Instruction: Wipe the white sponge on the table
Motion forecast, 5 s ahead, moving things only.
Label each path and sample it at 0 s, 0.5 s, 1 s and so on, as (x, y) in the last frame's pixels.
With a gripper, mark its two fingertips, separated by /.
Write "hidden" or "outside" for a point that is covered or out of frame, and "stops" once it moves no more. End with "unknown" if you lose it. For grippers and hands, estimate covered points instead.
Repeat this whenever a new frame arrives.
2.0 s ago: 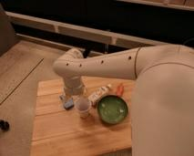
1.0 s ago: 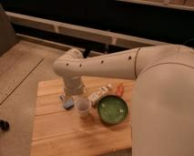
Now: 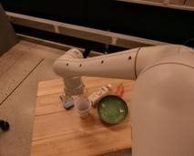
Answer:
robot's right gripper: (67, 103)/(86, 100) (62, 98)/(81, 92) (47, 91)/(63, 81) (47, 90)/(63, 80) (50, 93)/(66, 85) (52, 98)/(66, 90) (55, 100)/(69, 92) (55, 100)/(69, 92) (58, 98)/(72, 91) (57, 103)/(70, 96) (64, 100)/(67, 98)

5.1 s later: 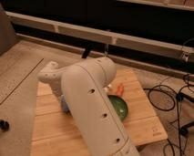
blue sponge: (66, 104) (68, 109) hidden hidden hidden hidden hidden hidden hidden hidden hidden
robot's right gripper: (64, 100)/(66, 99) (67, 105)/(68, 104) (71, 100)/(72, 99) (69, 95)/(70, 94) (59, 93)/(60, 92) (52, 98)/(53, 97) (60, 105)/(61, 105) (66, 101)/(67, 100) (62, 94)/(63, 93) (51, 93)/(52, 93) (47, 101)/(48, 100)

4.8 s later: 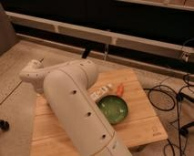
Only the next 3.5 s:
robot's right gripper: (47, 96)/(48, 96) (53, 106)/(54, 105) (64, 105)/(65, 104) (68, 98)/(69, 98) (61, 92)/(62, 91) (52, 99)/(56, 95) (55, 103)/(63, 95) (51, 106)/(65, 92)

